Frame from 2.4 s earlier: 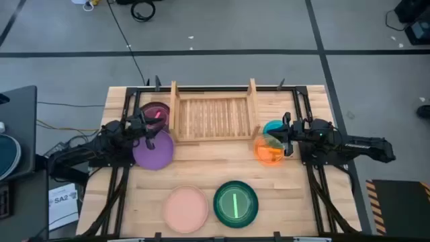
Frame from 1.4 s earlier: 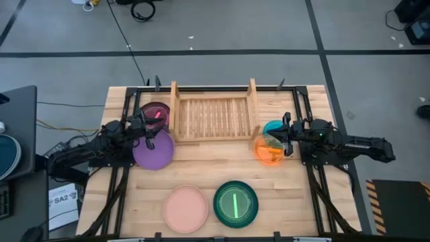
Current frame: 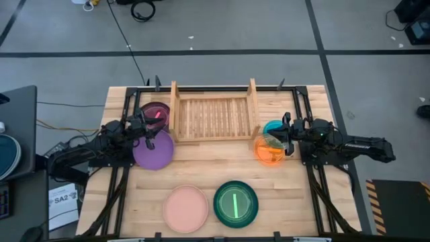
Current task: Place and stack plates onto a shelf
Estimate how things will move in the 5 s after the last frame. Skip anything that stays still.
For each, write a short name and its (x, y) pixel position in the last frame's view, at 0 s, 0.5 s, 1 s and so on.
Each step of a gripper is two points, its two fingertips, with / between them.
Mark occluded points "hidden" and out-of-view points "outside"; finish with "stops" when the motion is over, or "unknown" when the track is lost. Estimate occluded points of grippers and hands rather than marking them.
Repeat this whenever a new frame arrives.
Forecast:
robot's right gripper: (267, 131)/(267, 130) (271, 129)/(270, 123) (279, 123)/(278, 115) (277, 125)/(281, 118) (275, 132)/(278, 126) (276, 137)/(280, 130) (278, 139)/(281, 132) (278, 141)/(282, 135) (280, 142)/(282, 138) stops

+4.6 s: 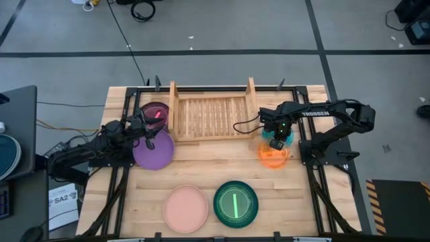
translucent orange plate: (273, 153) (274, 153) (271, 150) (268, 147) (265, 144) (246, 132) (230, 101) (221, 86) (219, 82) stops
robot's left gripper: (165, 119)/(166, 125) (165, 119)/(166, 125) (165, 119)/(166, 125) (165, 119)/(166, 125) (160, 114)/(161, 120) (162, 112)/(163, 118) (183, 99)/(185, 104) (198, 89)/(202, 94) (199, 84)/(203, 89) (197, 83)/(201, 86) (199, 84)/(199, 84)
robot's right gripper: (281, 141)/(281, 141) (281, 142)/(281, 142) (286, 141)/(286, 141) (284, 134)/(284, 134) (275, 130)/(275, 130) (258, 118)/(258, 118) (242, 91)/(242, 91) (239, 79)/(239, 79) (237, 77)/(237, 77) stops

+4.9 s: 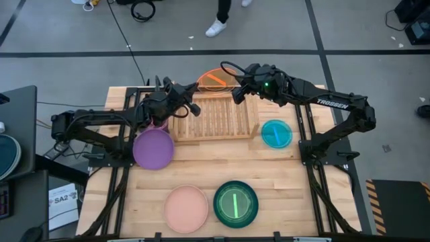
translucent orange plate: (216, 81) (216, 85) (215, 89) (212, 93) (201, 102) (201, 108) (201, 111) (200, 110) (198, 114) (195, 116) (195, 118)
robot's left gripper: (199, 84)/(199, 84) (198, 84)/(199, 84) (198, 85)/(198, 85) (196, 86)/(196, 86) (189, 93)/(189, 93) (189, 101)/(189, 101) (192, 96)/(192, 96) (194, 94)/(194, 94) (195, 101)/(195, 101) stops
robot's right gripper: (236, 78)/(236, 77) (233, 81)/(235, 79) (236, 90)/(241, 83) (254, 87)/(259, 80) (254, 91)/(259, 83) (250, 93)/(255, 85) stops

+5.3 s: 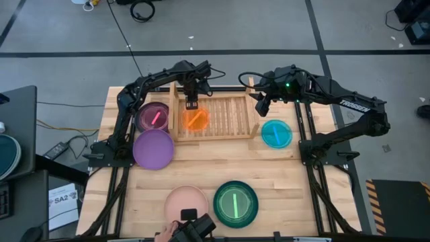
robot's left gripper: (193, 99)/(193, 102) (195, 96)/(195, 103) (203, 92)/(203, 99) (182, 90)/(183, 99) (156, 103)/(157, 111) (146, 116)/(148, 123) (145, 123)/(148, 130) stops

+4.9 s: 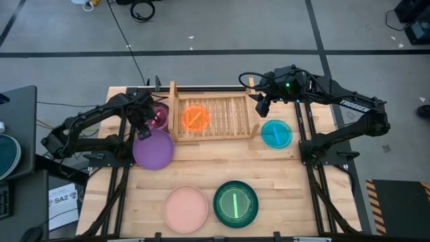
purple plate: (153, 149) (153, 149) (153, 149) (153, 148) (153, 148) (149, 149) (148, 159) (168, 141) (188, 107) (191, 92) (194, 93)
robot's left gripper: (144, 125)/(146, 132) (144, 126)/(147, 133) (146, 129)/(147, 135) (146, 130)/(147, 134) (147, 131)/(147, 131) (144, 132)/(145, 132) (146, 141)/(146, 141) (163, 122)/(163, 123) (172, 88)/(173, 88) (175, 81)/(175, 81) (178, 83)/(179, 84)
robot's right gripper: (249, 96)/(253, 88) (249, 96)/(253, 88) (249, 96)/(253, 88) (249, 96)/(253, 88) (249, 96)/(253, 88) (249, 96)/(253, 88) (249, 96)/(253, 88) (248, 94)/(252, 87) (235, 92)/(240, 84) (216, 88)/(221, 81) (212, 87)/(217, 80)

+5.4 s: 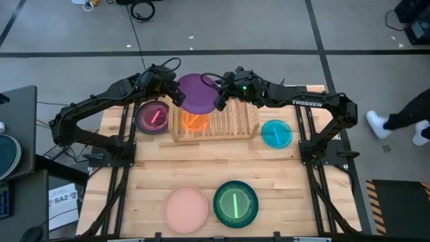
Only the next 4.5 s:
purple plate: (196, 94) (198, 94) (200, 94) (208, 96) (221, 98) (225, 106) (226, 111) stops
robot's right gripper: (213, 85)/(215, 82) (215, 81)/(216, 80) (216, 80)/(217, 80) (224, 77)/(225, 77) (235, 82)/(235, 82) (234, 92)/(234, 91) (234, 96)/(234, 95) (235, 97)/(236, 96) stops

